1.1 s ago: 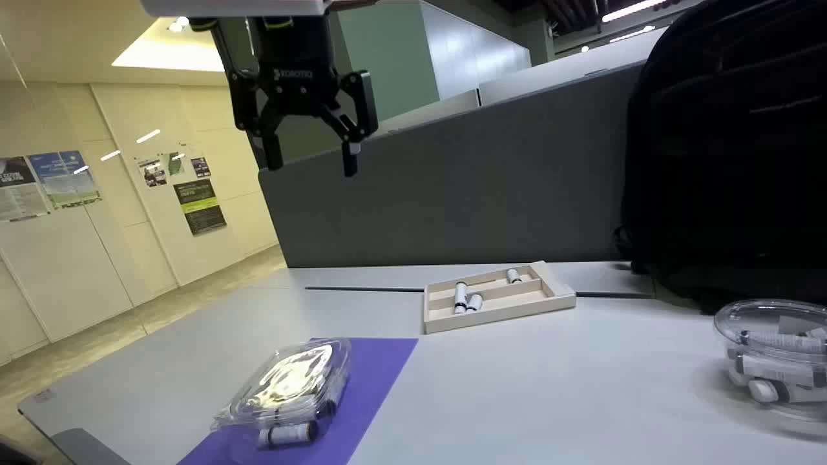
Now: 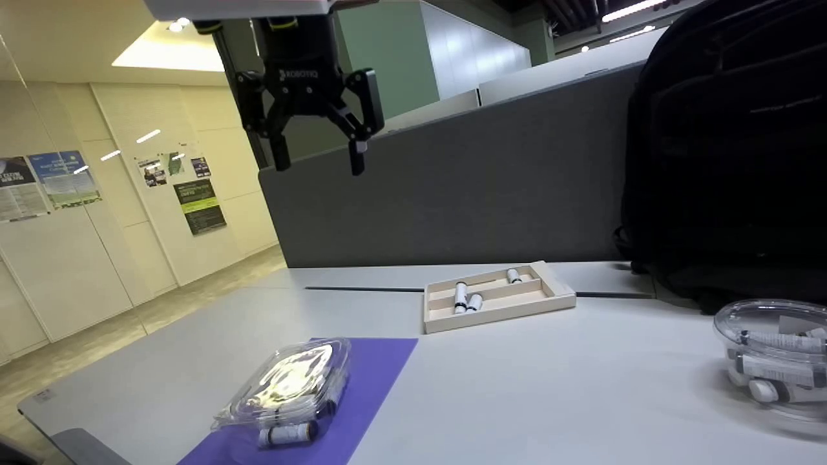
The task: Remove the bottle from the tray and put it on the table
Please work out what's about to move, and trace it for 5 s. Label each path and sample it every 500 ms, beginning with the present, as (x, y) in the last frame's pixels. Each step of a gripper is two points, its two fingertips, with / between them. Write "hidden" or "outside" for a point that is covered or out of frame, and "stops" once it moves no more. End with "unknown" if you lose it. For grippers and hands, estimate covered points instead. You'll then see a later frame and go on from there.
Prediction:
small white bottle with dark band: (460, 298) (460, 298) (460, 298) (460, 298) (460, 298) (460, 298) (458, 298) (445, 288) (425, 270) (400, 287) (388, 319)
gripper: (358, 172)/(289, 169) (424, 219)/(363, 223) (458, 242)/(410, 250) (482, 251)/(438, 259) (483, 270)/(442, 276) (478, 280)/(442, 285) (465, 287)/(450, 289) (465, 279)/(453, 281) (436, 258)/(424, 259) (409, 272)/(396, 274) (398, 305)/(384, 307)

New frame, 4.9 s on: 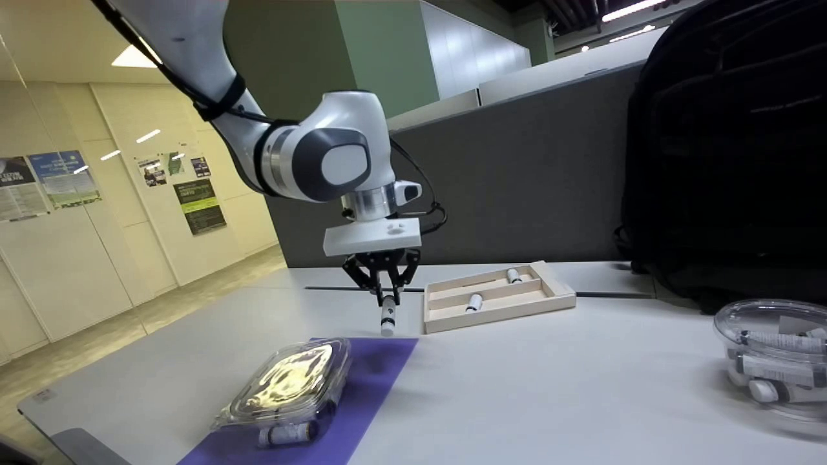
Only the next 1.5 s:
small white bottle with dark band: (388, 316) (392, 338) (395, 349) (398, 349)
gripper: (398, 301)/(384, 303) (401, 320)/(388, 322) (407, 331)/(385, 334) (420, 296)/(379, 302)

